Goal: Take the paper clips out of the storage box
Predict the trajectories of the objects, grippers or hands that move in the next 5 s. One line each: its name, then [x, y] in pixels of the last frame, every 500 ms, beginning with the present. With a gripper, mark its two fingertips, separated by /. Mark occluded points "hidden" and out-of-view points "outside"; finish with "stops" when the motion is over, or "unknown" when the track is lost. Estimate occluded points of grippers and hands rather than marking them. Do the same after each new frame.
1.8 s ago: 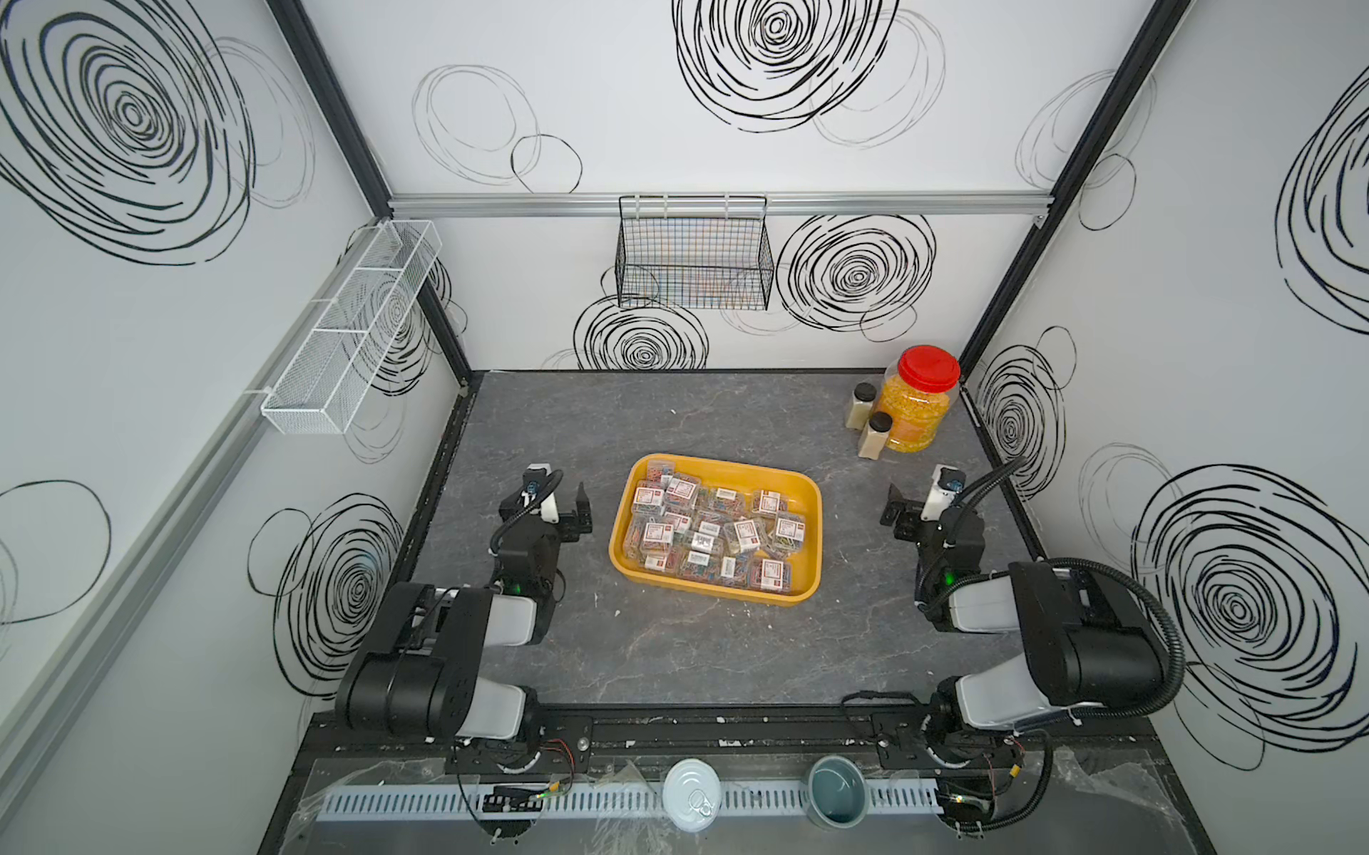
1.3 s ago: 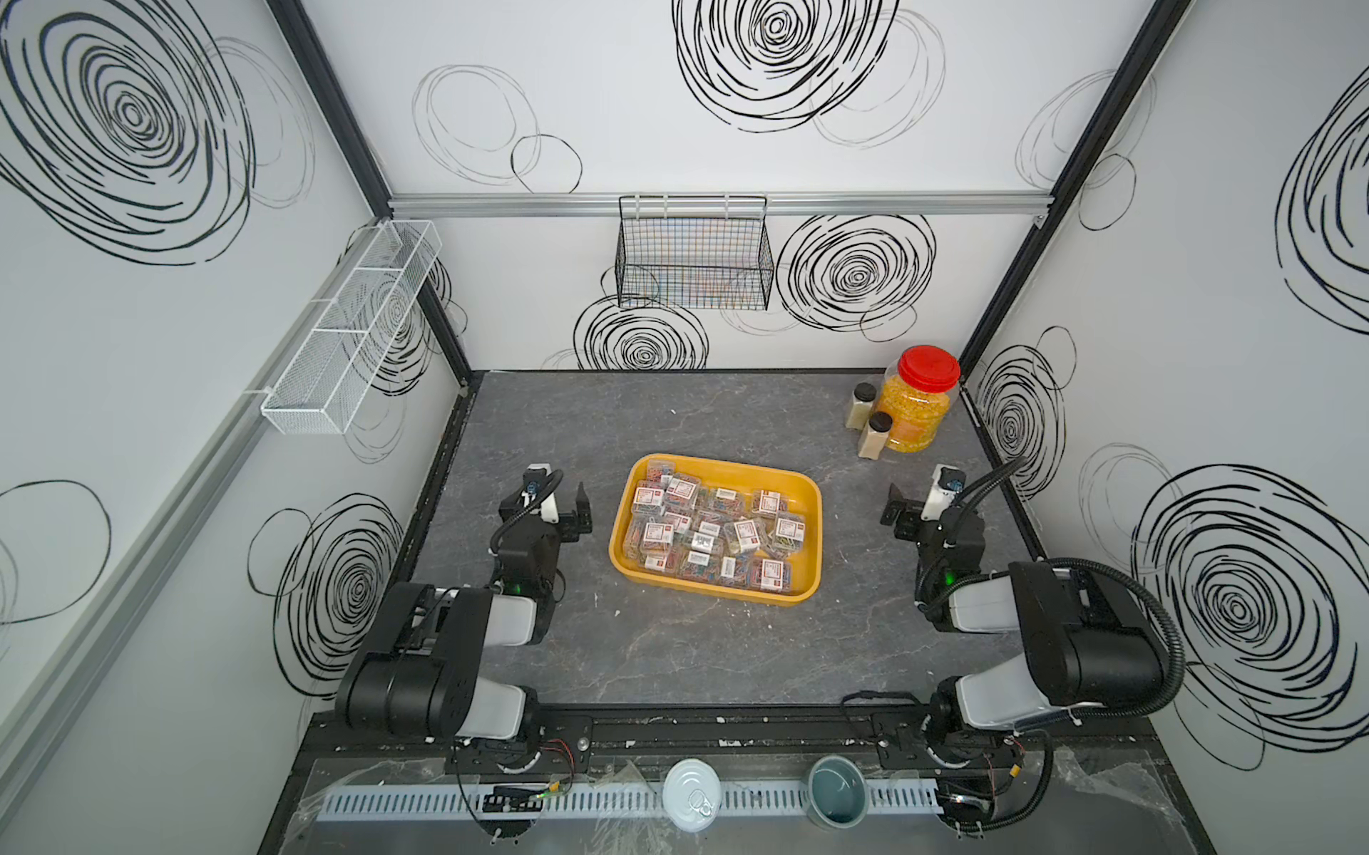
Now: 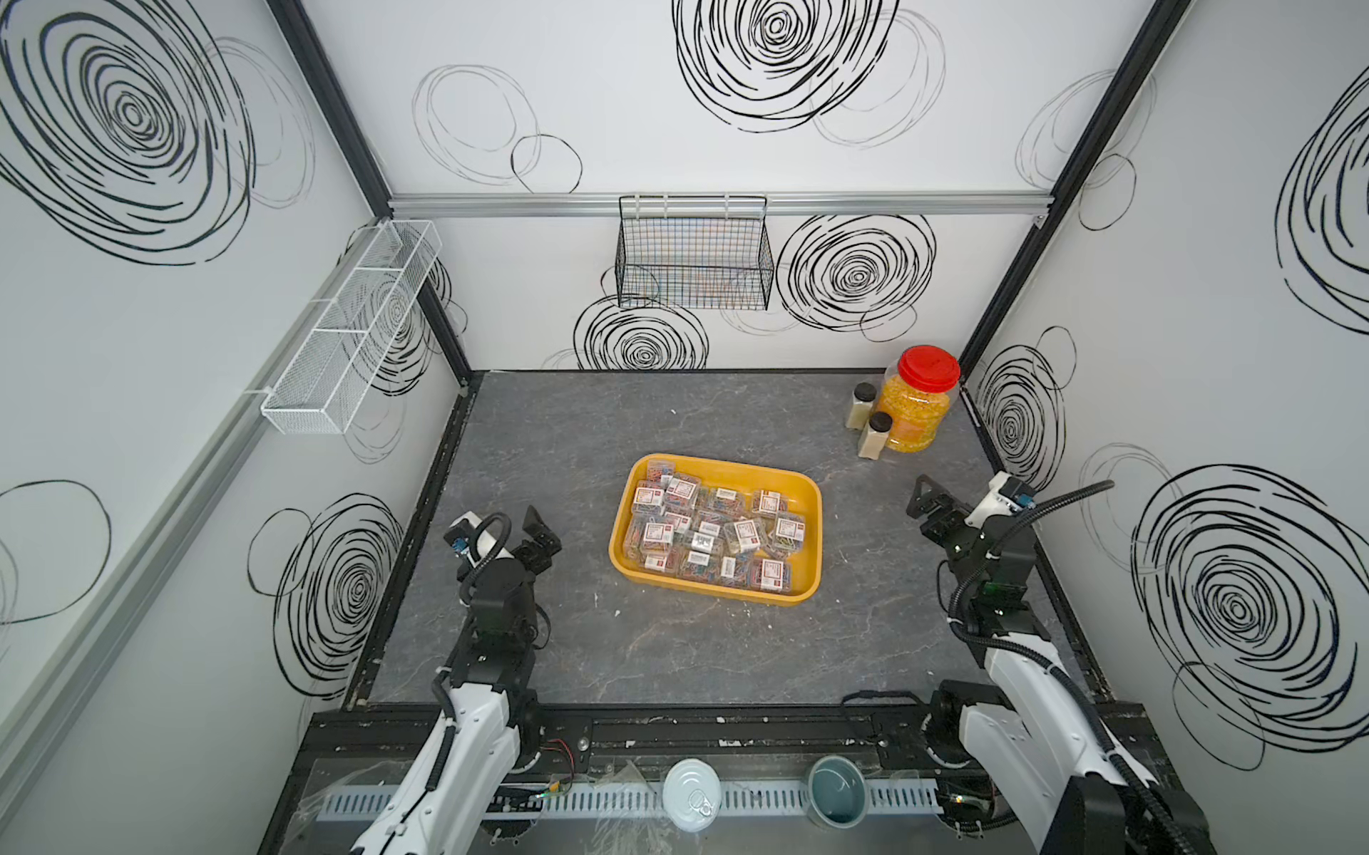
yellow storage box: [717, 528] [717, 528] [717, 528] [718, 522] [723, 505] [727, 486] [729, 475] stops
clear paper clip box: [789, 532] [789, 532] [789, 532] [788, 525] [788, 507] [790, 485] [791, 472] [791, 472] hidden hidden hidden
clear paper clip box: [680, 494] [680, 494] [680, 494] [681, 489] [683, 475] [685, 458] stops
clear paper clip box: [742, 537] [742, 537] [742, 537] [743, 530] [746, 511] [749, 491] stops
left gripper: [494, 528]/[530, 504] [516, 524]/[559, 508] [532, 518]/[581, 506] [539, 514]/[591, 504] stops
right gripper: [920, 475]/[954, 500] [845, 514]/[865, 511] [801, 548]/[809, 523] [806, 552]/[815, 527] [803, 525]/[811, 500] [805, 503]/[811, 477] [796, 484]/[801, 457] [778, 477]/[782, 447] [771, 476]/[774, 446] [767, 473]/[769, 443] [761, 471]/[763, 441]

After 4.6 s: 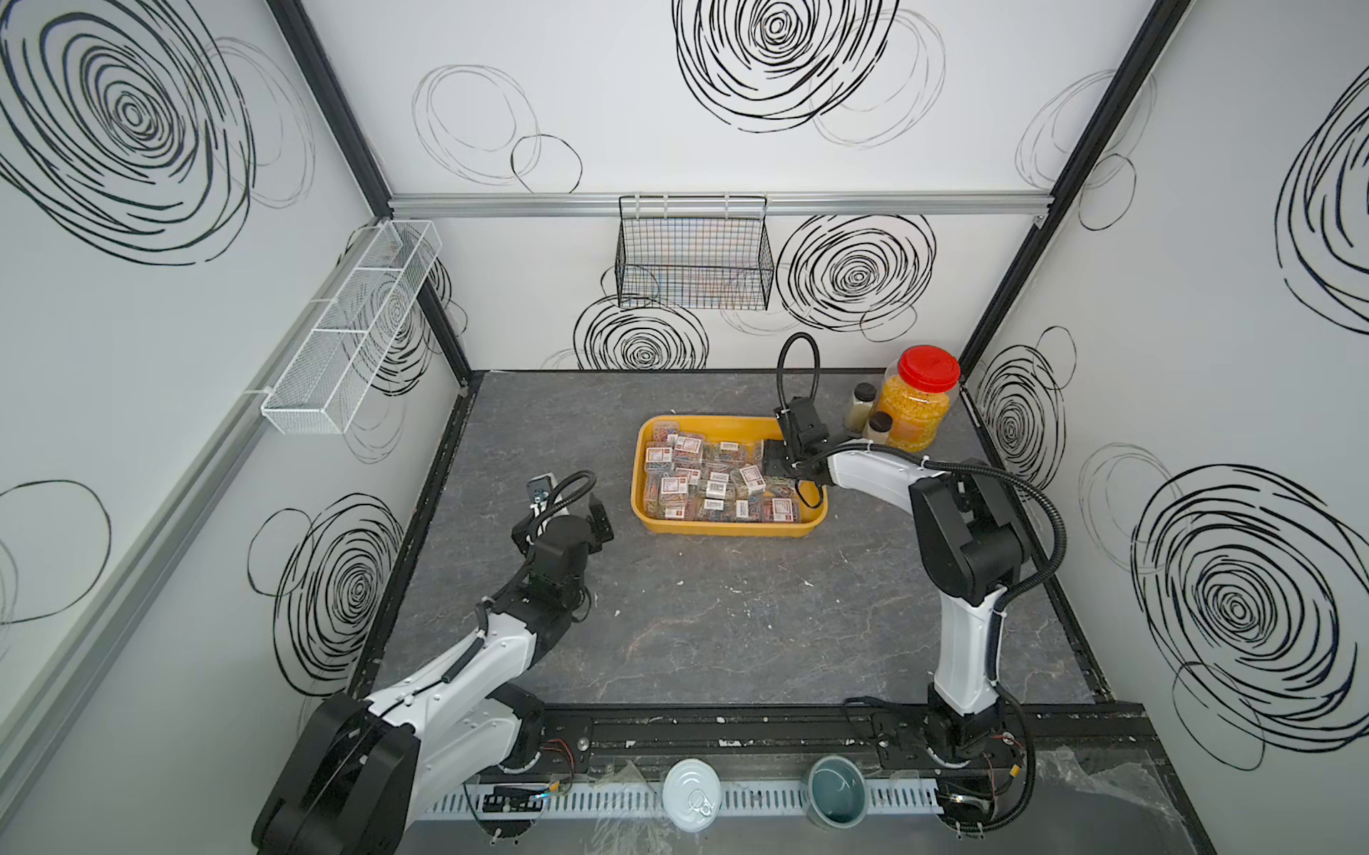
right gripper: [766, 472]/[768, 442] [759, 470]/[762, 440] [764, 472]/[764, 445] [766, 476]/[766, 448] [768, 480]/[768, 451] [780, 488]/[780, 459] [828, 515]/[833, 487] [855, 541]/[861, 513] [851, 555]/[859, 528] [827, 568]/[834, 540] [798, 570]/[805, 542]

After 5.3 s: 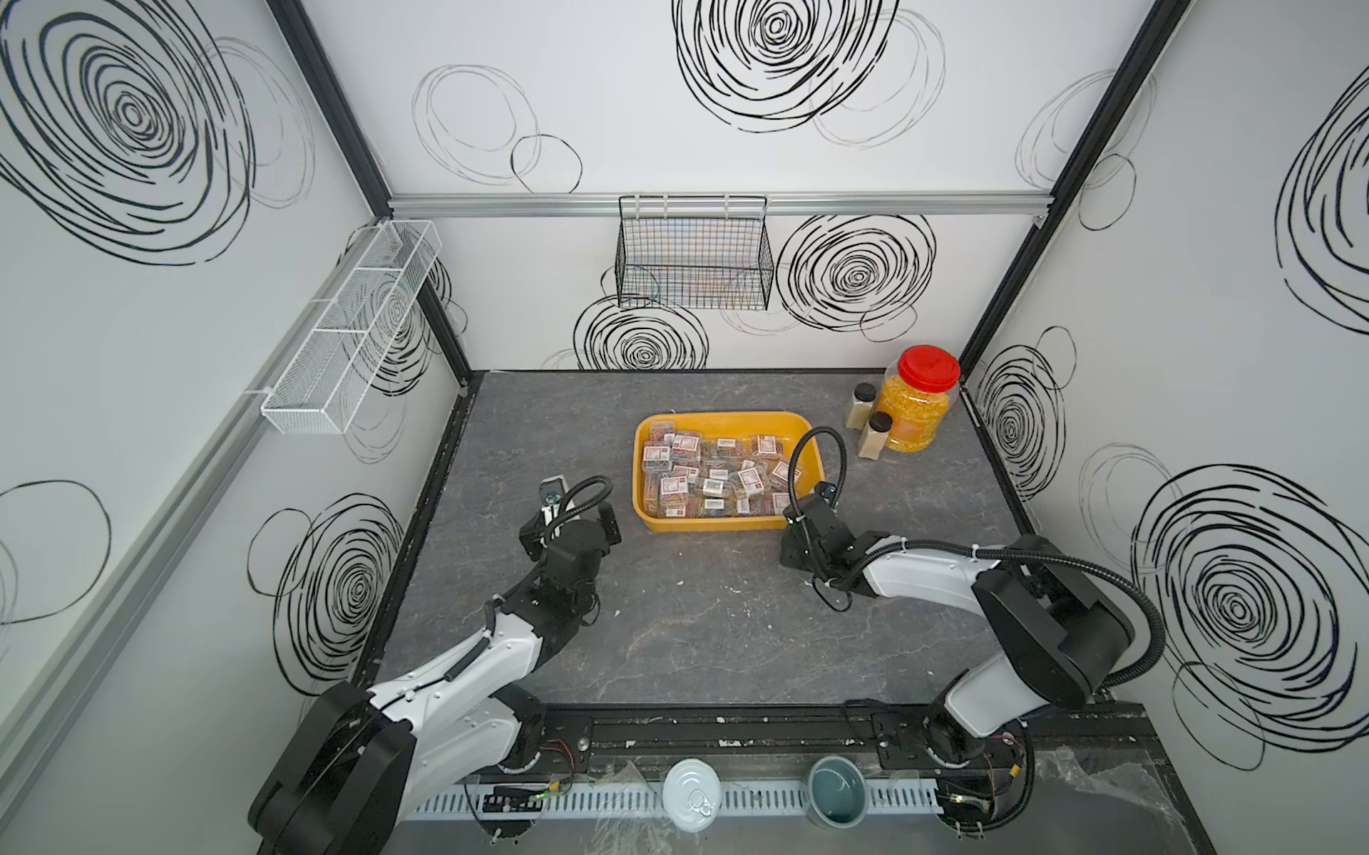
left gripper: [548, 509]/[605, 502] [548, 509]/[605, 502] [548, 509]/[606, 502] [551, 509]/[609, 503] [555, 510]/[612, 504] [580, 500]/[635, 494] [619, 481]/[670, 476] [659, 462]/[706, 457] [662, 458]/[703, 457] stops
right gripper: [783, 560]/[789, 532] [788, 546]/[793, 519] [807, 555]/[810, 524] [825, 548]/[830, 515] [859, 523]/[873, 492] [868, 512]/[885, 482] [860, 509]/[877, 480] stops

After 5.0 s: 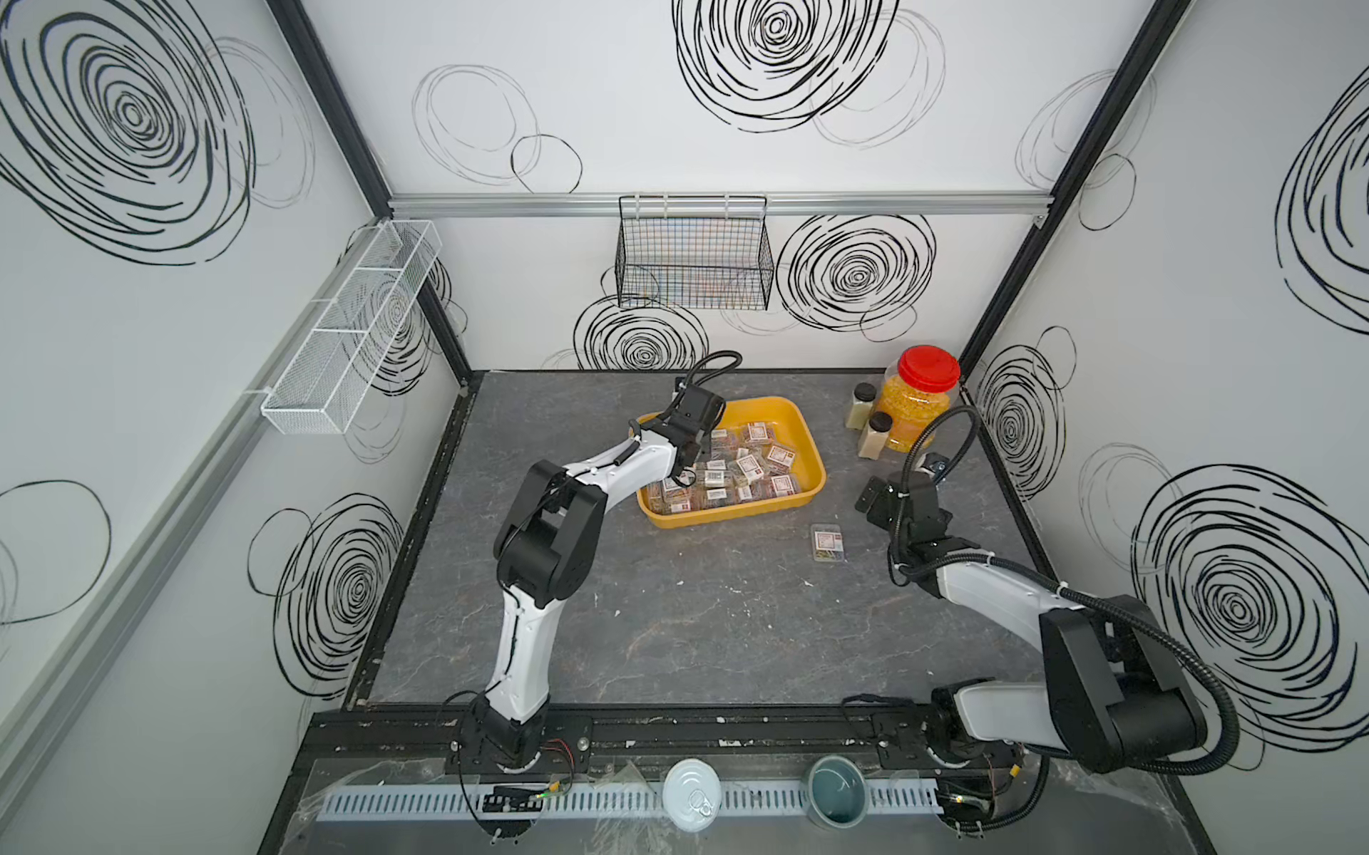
left gripper: [670, 451]/[697, 455] [670, 451]/[697, 455] [673, 451]/[698, 455] [672, 466]/[699, 471] [668, 505]/[698, 509] [663, 543]/[697, 547] [659, 579]/[693, 584] [712, 573]/[747, 575] [734, 562]/[768, 564] [751, 554]/[785, 554] [771, 549]/[805, 547]

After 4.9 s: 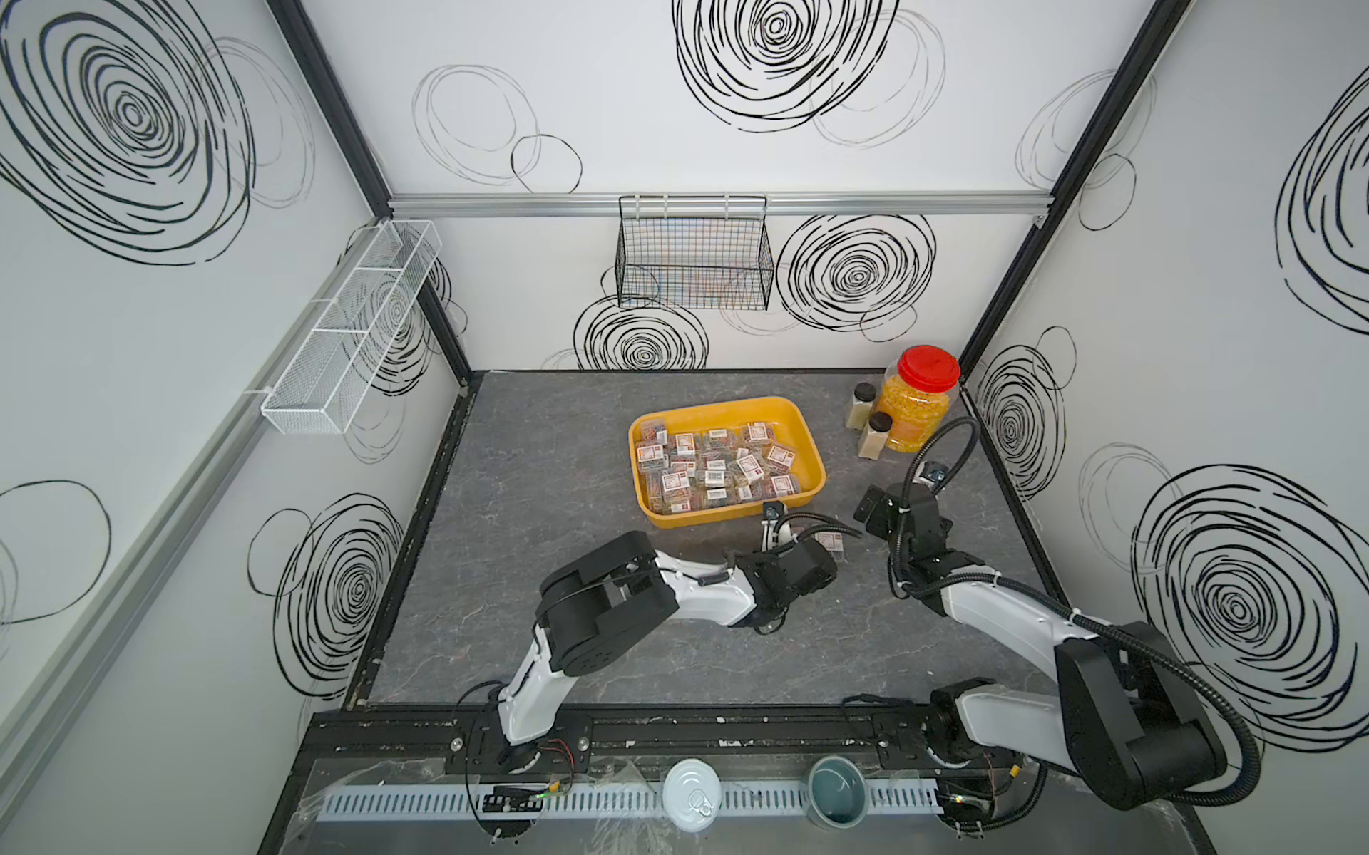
left gripper: [770, 549]/[804, 547] [777, 549]/[812, 547] [782, 549]/[816, 547] [783, 549]/[817, 547] [783, 549]/[817, 547] [785, 549]/[819, 547] [772, 547]/[819, 545] [627, 519]/[682, 515] [571, 524]/[619, 515] [527, 529]/[571, 517] [528, 537]/[582, 524]
right gripper: [853, 515]/[871, 487] [853, 515]/[871, 487] [853, 515]/[871, 487] [853, 515]/[871, 487] [853, 515]/[871, 487] [853, 515]/[871, 487] [853, 515]/[871, 487] [849, 517]/[866, 489] [835, 516]/[850, 487] [813, 511]/[824, 481] [759, 489]/[763, 460]

